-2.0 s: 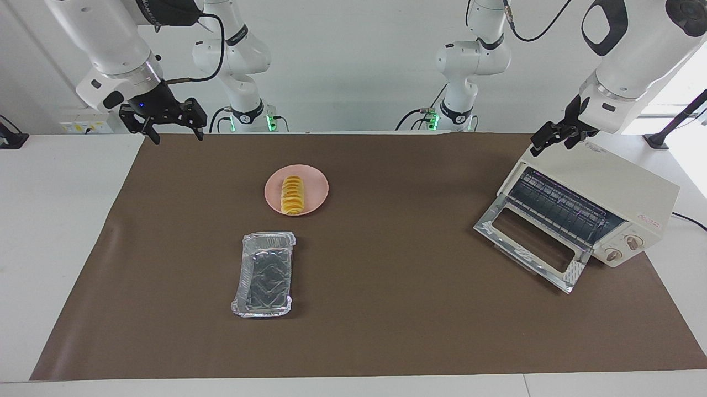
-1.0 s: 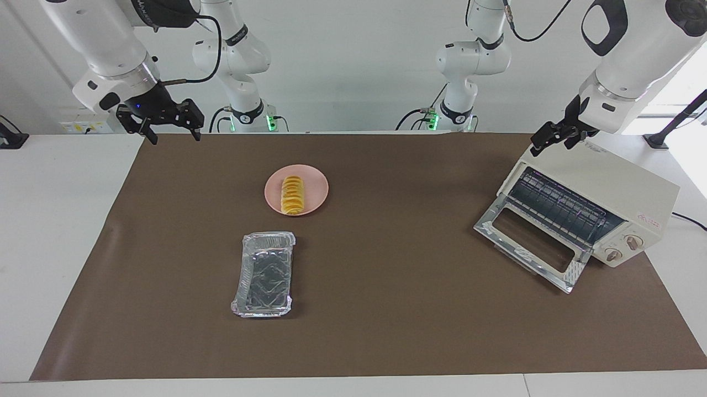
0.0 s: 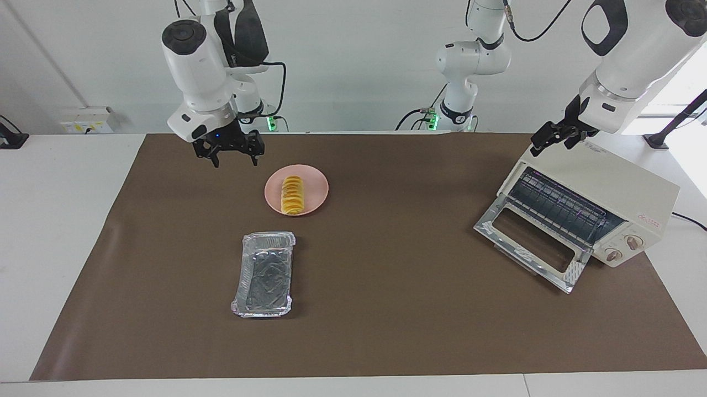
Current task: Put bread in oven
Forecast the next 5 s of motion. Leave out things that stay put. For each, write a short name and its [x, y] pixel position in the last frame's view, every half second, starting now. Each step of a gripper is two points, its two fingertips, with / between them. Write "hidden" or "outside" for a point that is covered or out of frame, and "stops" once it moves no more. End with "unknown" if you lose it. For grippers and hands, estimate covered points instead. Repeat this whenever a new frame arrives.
yellow ridged bread loaf: [293, 195] [293, 195] [293, 195] [293, 195] [295, 196] [298, 196] [288, 197] [275, 224] [266, 260] [266, 272] [267, 278]
robot's right gripper: [217, 164]/[253, 163] [265, 192]/[297, 190] [275, 199]/[305, 198] [278, 201]/[307, 199] [288, 203]/[303, 201] [297, 202]/[300, 202] [287, 201]/[291, 201] [271, 232]/[276, 232] [261, 268]/[265, 268] [264, 280]/[268, 280] [263, 283]/[269, 283]

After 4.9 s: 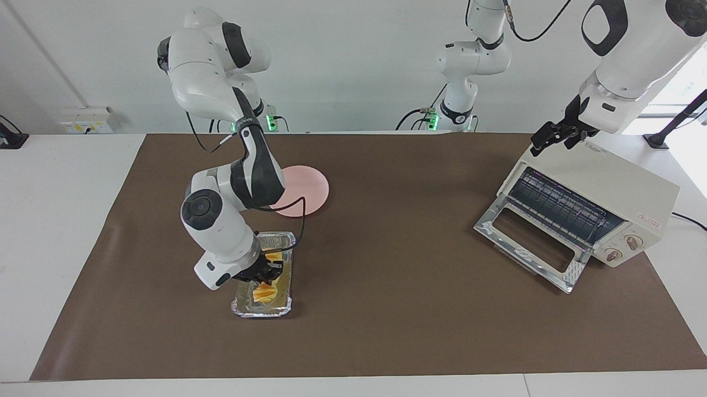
yellow ridged bread loaf: [267, 277] [267, 283] [267, 283] [267, 283] [265, 283] [263, 282] [296, 259] [374, 235] [406, 236] stops
aluminium foil tray: [265, 275] [265, 275] [265, 275] [265, 275] [263, 274] [261, 274] [297, 250] [378, 226] [410, 229] stops
robot's left gripper: [536, 153]/[568, 146] [536, 153]/[568, 146] [536, 153]/[568, 146] [536, 153]/[568, 146] [536, 153]/[568, 146] [536, 153]/[568, 146] [536, 153]/[568, 146] [536, 153]/[568, 146] [536, 153]/[568, 146] [536, 153]/[568, 146] [516, 162]/[550, 158]
robot's right gripper: [264, 283]/[268, 283] [251, 282]/[277, 280] [223, 276]/[259, 273] [216, 284]/[249, 280] [231, 280]/[242, 279] [238, 279]/[239, 279] [258, 254]/[258, 253] [358, 222]/[359, 222] [389, 228]/[390, 228] [385, 233]/[387, 233] [361, 229]/[390, 231]

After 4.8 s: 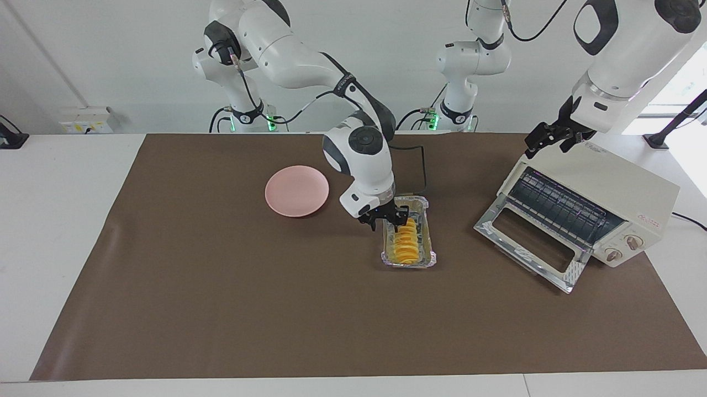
yellow ridged bread loaf: [405, 240] [405, 240] [405, 240] [405, 240] [405, 240] [431, 240] [497, 239] [555, 230] [565, 217] stops
aluminium foil tray: [407, 233] [407, 233] [407, 233] [407, 233] [407, 233] [433, 233] [496, 232] [549, 223] [559, 211] stops
robot's left gripper: [531, 155]/[564, 149] [481, 180]/[515, 176] [404, 224]/[436, 220] [364, 229]/[394, 225] [371, 227]/[388, 223] [390, 229]/[391, 229] [458, 226]/[458, 226] [526, 231]/[526, 231] [534, 214]/[534, 214] [537, 211]/[539, 209] [536, 225]/[549, 203]
robot's right gripper: [375, 230]/[394, 231] [319, 224]/[352, 230] [250, 210]/[287, 210] [183, 190]/[222, 184] [176, 143]/[215, 139] [159, 147]/[199, 145] stops

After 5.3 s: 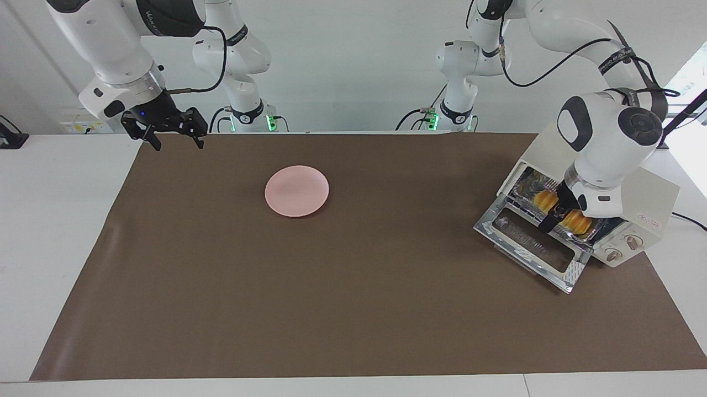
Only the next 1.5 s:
robot's left gripper: [544, 230]/[563, 209] [547, 193]/[580, 184] [526, 163]/[562, 161] [539, 157]/[573, 154]

